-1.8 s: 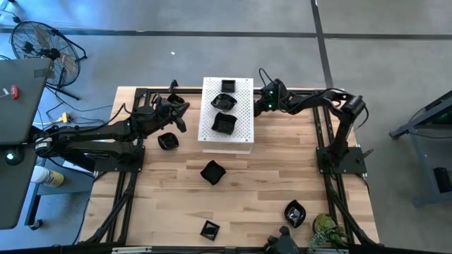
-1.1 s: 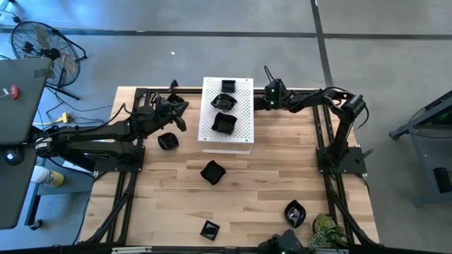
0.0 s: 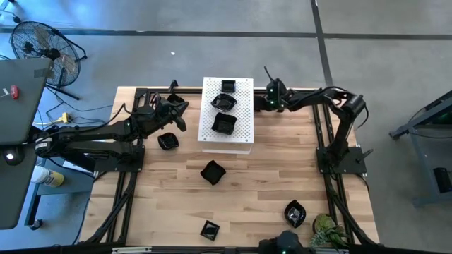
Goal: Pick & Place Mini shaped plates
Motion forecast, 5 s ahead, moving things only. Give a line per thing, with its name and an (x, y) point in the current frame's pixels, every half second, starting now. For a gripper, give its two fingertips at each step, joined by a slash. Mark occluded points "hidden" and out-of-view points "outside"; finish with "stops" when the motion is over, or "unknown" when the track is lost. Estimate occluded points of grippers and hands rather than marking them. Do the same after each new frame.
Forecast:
small black square dish: (261, 107) (261, 107) (261, 107) (261, 107) (260, 104) (254, 91) (248, 77) (235, 80) (228, 84) stops
robot's right gripper: (257, 106)/(257, 106) (271, 104)/(271, 104) (270, 101)/(271, 101) (266, 103)/(269, 104) (266, 107)/(266, 107) (272, 94)/(272, 94) (260, 77)/(260, 77) (236, 79)/(236, 79) (234, 82)/(234, 82) (240, 84)/(242, 83) (247, 140)/(247, 140)

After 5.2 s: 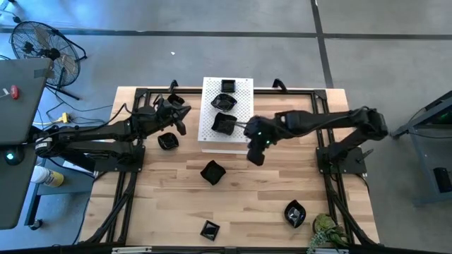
robot's left gripper: (191, 106)/(191, 106) (191, 107)/(191, 107) (191, 107)/(191, 107) (193, 111)/(193, 111) (195, 114)/(195, 114) (194, 113)/(194, 113) (191, 110)/(191, 110) (190, 110)/(190, 110) (184, 112)/(184, 112) (186, 127)/(186, 127) (190, 141)/(190, 142)
robot's right gripper: (248, 147)/(248, 147) (251, 139)/(251, 139) (250, 139)/(250, 139) (251, 135)/(251, 135) (259, 127)/(259, 127) (275, 119)/(275, 119) (276, 114)/(276, 113) (277, 110)/(277, 110) (279, 105)/(279, 105) stops

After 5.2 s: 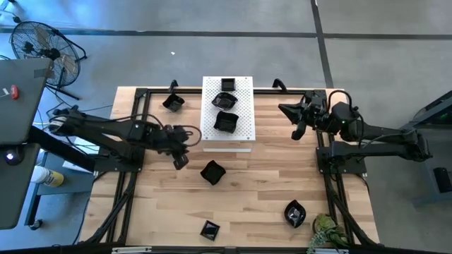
black scalloped square bowl: (213, 172) (213, 172) (213, 172) (213, 172) (216, 163) (221, 147) (227, 131) (222, 115) (223, 112) (226, 117) (227, 121)
robot's left gripper: (187, 147)/(189, 150) (187, 156)/(191, 160) (190, 162)/(196, 167) (199, 166)/(205, 171) (201, 169)/(203, 171) (206, 169)/(206, 169) (219, 137)/(219, 137) (210, 112)/(210, 112) (214, 116)/(214, 116) (217, 117)/(217, 117) (217, 120)/(217, 119)

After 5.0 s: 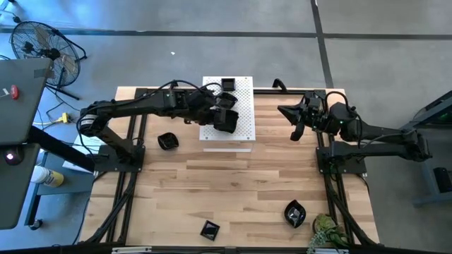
black leaf-shaped dish: (295, 214) (295, 214) (295, 214) (295, 214) (295, 214) (295, 214) (292, 213) (286, 212) (280, 211) (256, 168) (230, 106)
robot's left gripper: (217, 120)/(217, 119) (214, 119)/(218, 119) (195, 99)/(195, 99) (188, 101)/(188, 101) (178, 113)/(178, 113) stops
robot's right gripper: (277, 107)/(277, 107) (278, 107)/(278, 107) (278, 104)/(278, 104) (276, 109)/(276, 109) (275, 159)/(275, 158) (285, 203)/(284, 197) (288, 211)/(285, 206) (286, 207)/(286, 207) (280, 202)/(280, 202) (259, 157)/(259, 157) (237, 99)/(237, 99)

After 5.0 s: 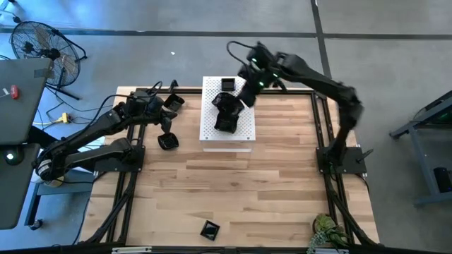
black leaf-shaped dish: (168, 141) (168, 141) (168, 141) (168, 141) (168, 141) (168, 141) (168, 141) (169, 141) (171, 141) (172, 139) (193, 123)
robot's left gripper: (177, 114)/(177, 114) (176, 114)/(176, 114) (177, 115)/(177, 115) (178, 117)/(178, 117) (176, 124)/(176, 124) (177, 129)/(177, 129) (172, 128)/(173, 132) (171, 130)/(172, 134) (172, 134)/(172, 135) (165, 131)/(165, 131) (180, 96)/(180, 96)
robot's right gripper: (237, 99)/(237, 99) (231, 92)/(231, 91) (229, 92)/(231, 89) (230, 103)/(230, 102) (253, 113)/(253, 113) (268, 108)/(268, 108) stops

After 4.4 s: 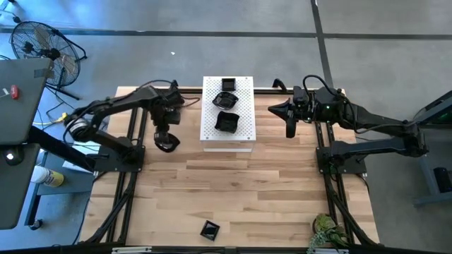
black leaf-shaped dish: (167, 143) (188, 126) (209, 110) (226, 97) stops
robot's left gripper: (167, 133)/(167, 133) (175, 104)/(175, 104) (207, 80)/(207, 80) (224, 87)/(224, 87) (221, 88)/(221, 88) (220, 86)/(221, 89) (220, 81)/(220, 82) (221, 83)/(221, 83) (221, 86)/(221, 86) (220, 79)/(220, 79) (220, 87)/(220, 87)

